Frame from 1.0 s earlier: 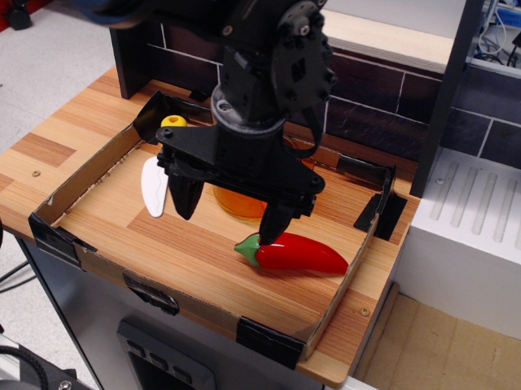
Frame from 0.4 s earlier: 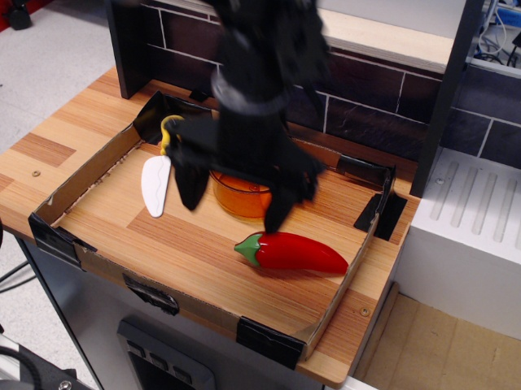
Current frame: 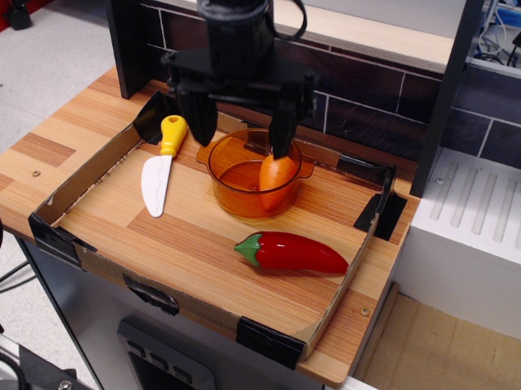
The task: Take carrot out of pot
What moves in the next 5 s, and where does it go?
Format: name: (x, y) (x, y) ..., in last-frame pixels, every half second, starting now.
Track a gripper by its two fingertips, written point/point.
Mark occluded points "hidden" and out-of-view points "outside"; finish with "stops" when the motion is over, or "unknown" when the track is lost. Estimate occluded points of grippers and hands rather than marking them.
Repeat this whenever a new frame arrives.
orange toy carrot: (276, 180) (276, 180) (276, 180) (271, 179) (265, 179) (259, 179) (259, 153) (234, 124) (164, 191) (158, 234) (157, 241)
black robot gripper: (204, 144)/(279, 157) (208, 138)/(276, 146) (215, 154)/(280, 162) (224, 167)/(288, 175) (224, 180)/(288, 186) (231, 185)/(281, 189) (234, 161)/(282, 166) (208, 134)/(260, 138) (140, 197)/(190, 207) (133, 238)/(180, 251) (123, 245)/(182, 262)

